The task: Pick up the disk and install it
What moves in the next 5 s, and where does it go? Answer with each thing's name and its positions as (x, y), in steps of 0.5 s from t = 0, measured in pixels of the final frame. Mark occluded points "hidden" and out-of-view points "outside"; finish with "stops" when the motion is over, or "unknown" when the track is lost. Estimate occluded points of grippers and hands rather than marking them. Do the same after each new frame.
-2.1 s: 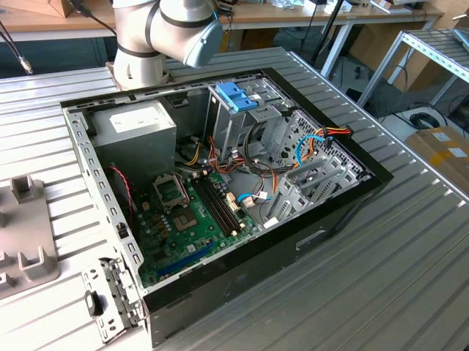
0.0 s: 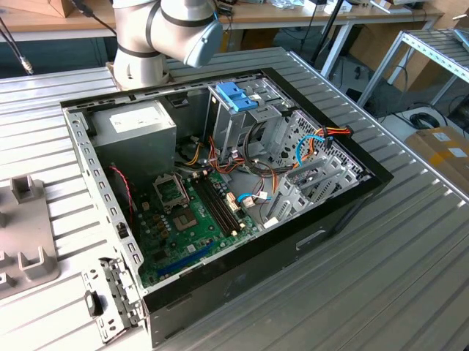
hard disk in blue caddy: hidden hidden hidden hidden hidden (1, 117) (4, 112) (6, 107) (7, 104) (8, 100) (10, 97)

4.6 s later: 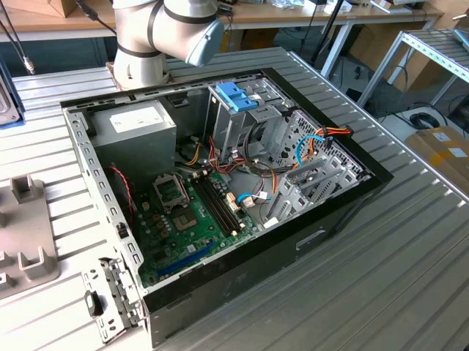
hard disk in blue caddy: (9, 99) (10, 96) (11, 92) (13, 87) (14, 83) (14, 80) (16, 76) (17, 74) (19, 71) (20, 69) (22, 68)

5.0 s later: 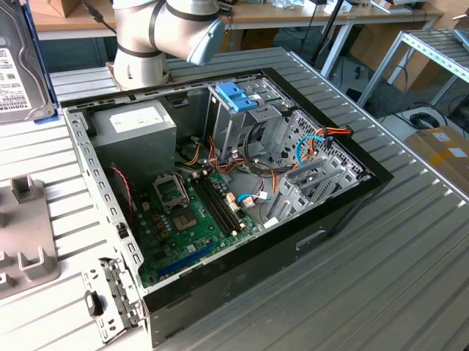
hard disk in blue caddy: (22, 68) (24, 67) (26, 67) (28, 66) (30, 65) (32, 65) (34, 64) (35, 64) (37, 64) (40, 63) (42, 63)

